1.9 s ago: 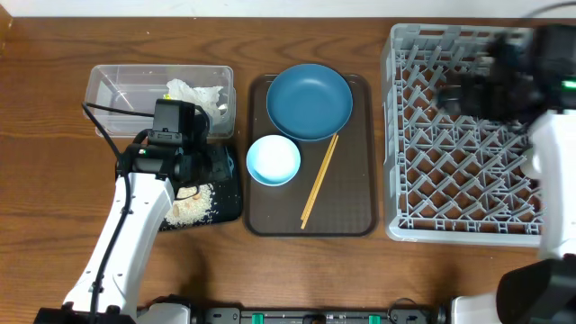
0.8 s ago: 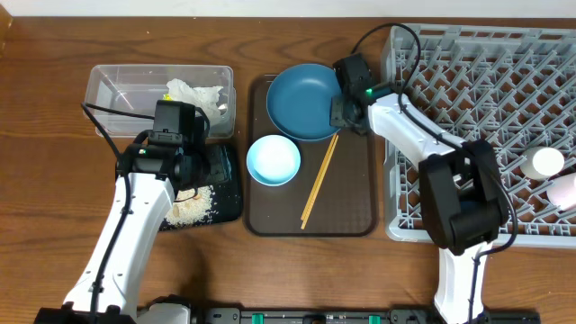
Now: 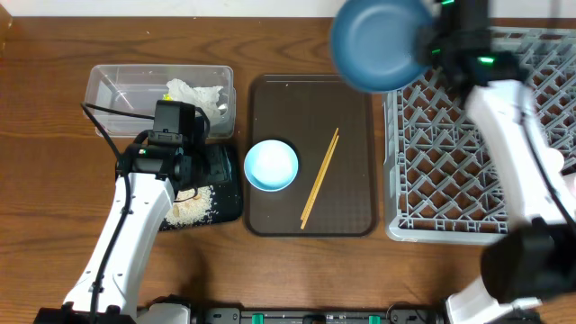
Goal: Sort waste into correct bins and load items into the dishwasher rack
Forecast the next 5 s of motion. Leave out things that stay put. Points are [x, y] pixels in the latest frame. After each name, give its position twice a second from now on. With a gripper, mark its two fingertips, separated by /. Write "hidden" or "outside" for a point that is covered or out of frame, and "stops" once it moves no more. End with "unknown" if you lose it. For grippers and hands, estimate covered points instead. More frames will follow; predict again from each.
dark blue plate: [382, 42] [531, 31] hidden hidden hidden hidden hidden [519, 86] stops
robot's left gripper: [204, 174]/[228, 167] [204, 174]/[228, 167] [203, 174]/[228, 167] [203, 174]/[228, 167] [203, 173]/[228, 167] [203, 173]/[228, 167] [203, 173]/[228, 167] [203, 174]/[228, 167] [203, 175]/[228, 169] [188, 186]/[214, 178] [184, 186]/[210, 178]
robot's right gripper: [446, 28]/[446, 28] outside outside outside outside outside [544, 55]/outside [491, 34]/[540, 26] [363, 88]/[398, 77] [301, 142]/[325, 134] [294, 160]/[299, 158]

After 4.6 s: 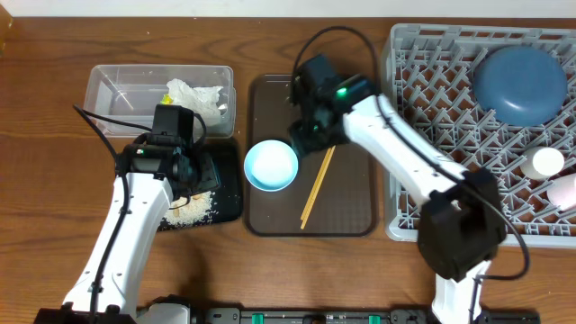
light blue bowl: [271, 166] [273, 165] [275, 165] [364, 68] [507, 42] [486, 79] [453, 75] hidden hidden [434, 94] [434, 94]
robot's right gripper: [294, 150]/[314, 143] [295, 158]/[297, 158] [300, 154]/[300, 154] [412, 55]/[412, 55] [527, 41]/[527, 41] [500, 75]/[500, 75] [459, 86]/[460, 86] [422, 109]/[438, 106] [360, 117]/[382, 115] [324, 171]/[340, 171] [319, 179]/[333, 180]

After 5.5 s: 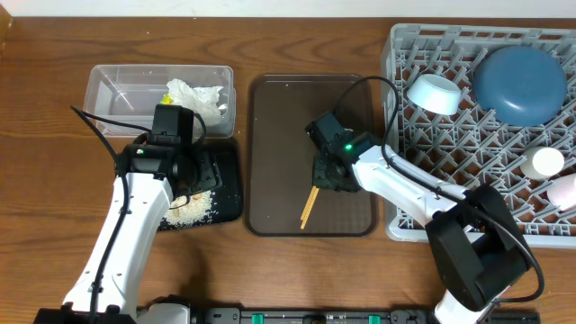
wooden chopstick: [320, 182] [309, 178] [285, 169] [276, 166] [277, 167] [277, 167] [277, 167] [288, 169] [322, 174] [360, 175] [365, 176]
wooden chopstick: [320, 174] [305, 169] [276, 158] [273, 156] [271, 156] [271, 156] [271, 156] [279, 160] [294, 168] [300, 168] [300, 168]
robot's left gripper: [181, 187]/[213, 177] [181, 187]/[213, 177] [181, 188]/[213, 177] [181, 187]/[213, 176] [189, 177]/[220, 166] [239, 153]/[258, 151] [263, 166]/[273, 166] [273, 175]/[280, 174] [303, 187]/[313, 187] [257, 168]/[269, 165] [214, 160]/[234, 153]
robot's right gripper: [323, 178]/[336, 179] [322, 180]/[336, 182] [315, 169]/[332, 170] [287, 149]/[302, 149] [295, 160]/[314, 158] [369, 104]/[393, 106] [386, 111]/[411, 112] [385, 112]/[410, 113] [385, 114]/[411, 115] [375, 120]/[399, 120] [347, 157]/[367, 156]

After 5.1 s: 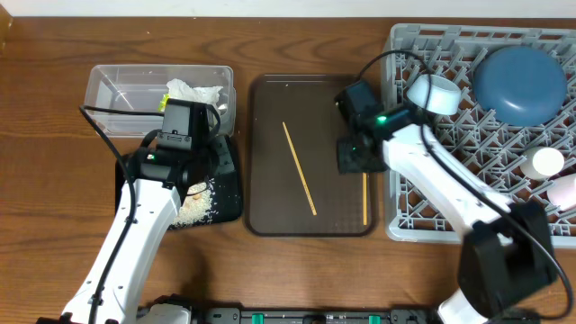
wooden chopstick: [364, 176] [364, 176] [365, 176] [360, 175] [351, 175] [361, 130] [409, 131] [407, 151] stops
robot's left gripper: [214, 161]/[234, 154] [213, 161]/[233, 154] [212, 162]/[233, 154] [212, 162]/[233, 155] [212, 163]/[233, 155] [212, 163]/[233, 156] [212, 163]/[233, 156] [212, 163]/[233, 156] [201, 172]/[223, 163] [176, 180]/[200, 167] [174, 182]/[200, 167]
robot's right gripper: [345, 165]/[365, 164] [347, 180]/[366, 181] [352, 189]/[371, 190] [350, 193]/[364, 194] [351, 194]/[351, 194] [366, 150]/[366, 150] [408, 158]/[408, 158] [403, 163]/[415, 163] [349, 127]/[365, 124] [302, 172]/[317, 167] [314, 184]/[316, 184]

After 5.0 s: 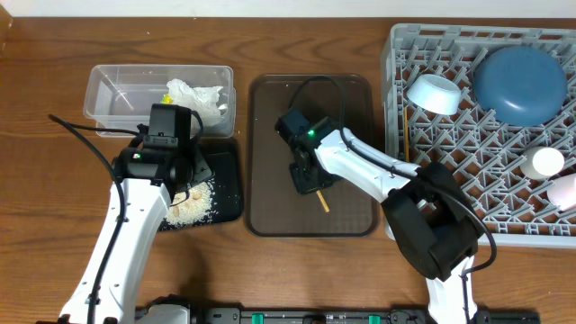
wooden chopstick: [307, 167] [330, 154] [354, 147] [379, 152] [403, 156] [408, 157] stops
robot's left gripper: [174, 182]/[200, 167] [173, 182]/[200, 167] [173, 182]/[200, 167] [173, 182]/[201, 167] [170, 178]/[207, 160] [183, 196]/[222, 188] [170, 207]/[213, 201] [155, 208]/[206, 205] stops
robot's right gripper: [314, 184]/[316, 184] [337, 174]/[337, 174] [403, 133]/[403, 133] [411, 164]/[414, 164] [403, 150]/[424, 152] [407, 148]/[436, 153] [415, 157]/[460, 159] [436, 174]/[489, 175] [434, 186]/[486, 188] [437, 185]/[491, 187] [426, 181]/[479, 177]

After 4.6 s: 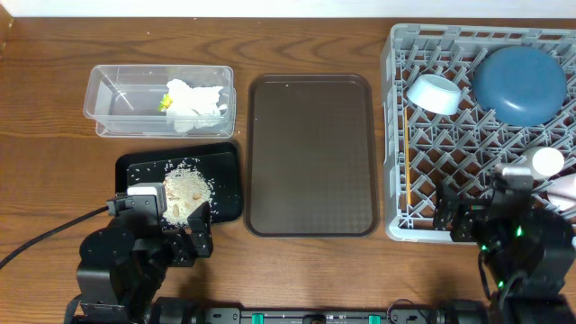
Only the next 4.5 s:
robot's left gripper: [155, 208]/[207, 205] [155, 209]/[207, 206] [155, 209]/[207, 206] [155, 209]/[207, 206] [154, 209]/[206, 205] [163, 197]/[210, 194] [167, 186]/[212, 184] stops
robot's right gripper: [438, 181]/[492, 181] [423, 182]/[474, 178] [416, 186]/[465, 183] stops

